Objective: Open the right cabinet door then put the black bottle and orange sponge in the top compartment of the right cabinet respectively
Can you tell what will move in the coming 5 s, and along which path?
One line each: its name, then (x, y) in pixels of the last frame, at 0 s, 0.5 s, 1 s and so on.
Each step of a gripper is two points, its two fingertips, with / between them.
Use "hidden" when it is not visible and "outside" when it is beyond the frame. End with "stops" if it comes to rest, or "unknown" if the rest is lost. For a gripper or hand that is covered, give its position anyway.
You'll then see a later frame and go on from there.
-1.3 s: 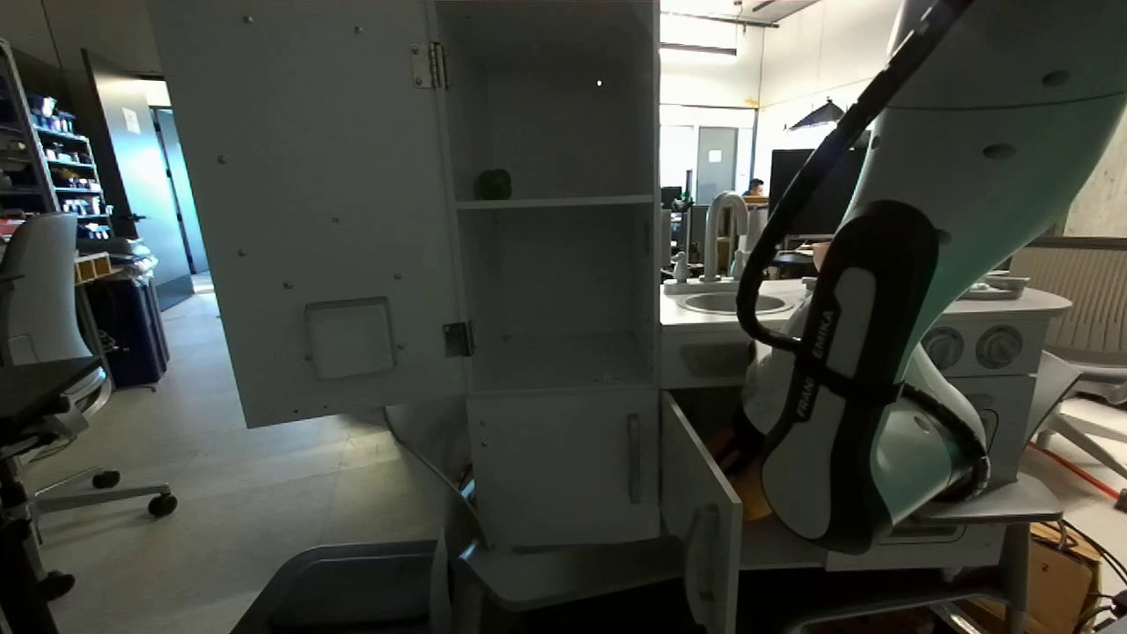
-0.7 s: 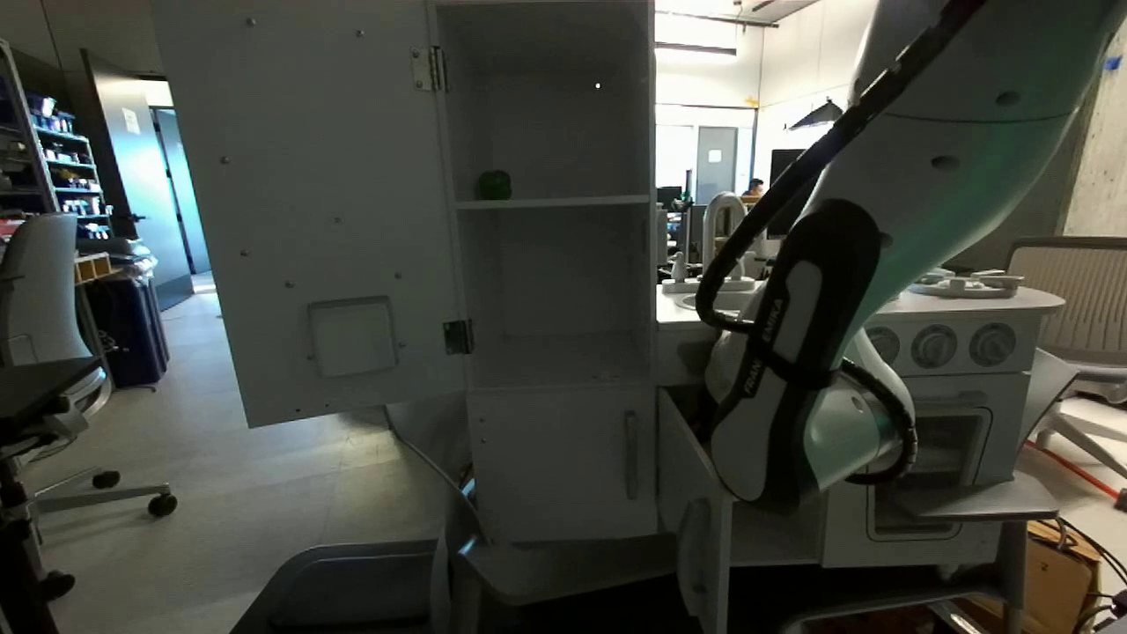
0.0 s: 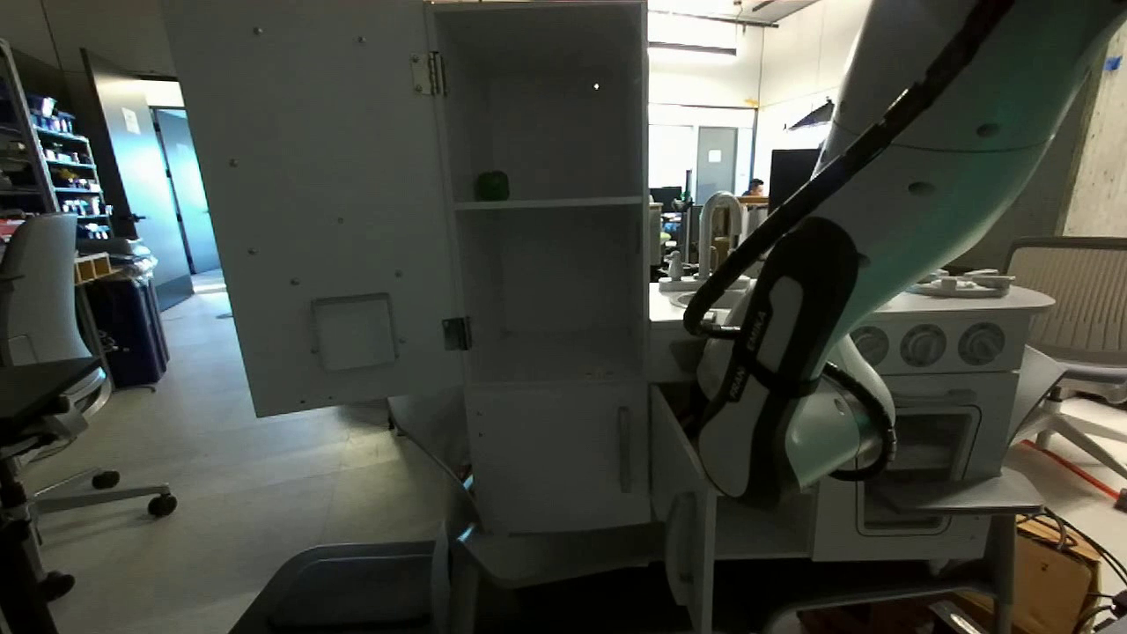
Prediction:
gripper: (704, 423)/(679, 440) (716, 413)/(676, 443) (720, 412)/(680, 443) (731, 412)/(690, 443) (733, 428)/(694, 463) (733, 434)/(693, 471) (763, 432)/(721, 471) (820, 393)/(777, 435) (857, 345)/(819, 386) (952, 305)/(934, 337) (1027, 201)/(1009, 201)

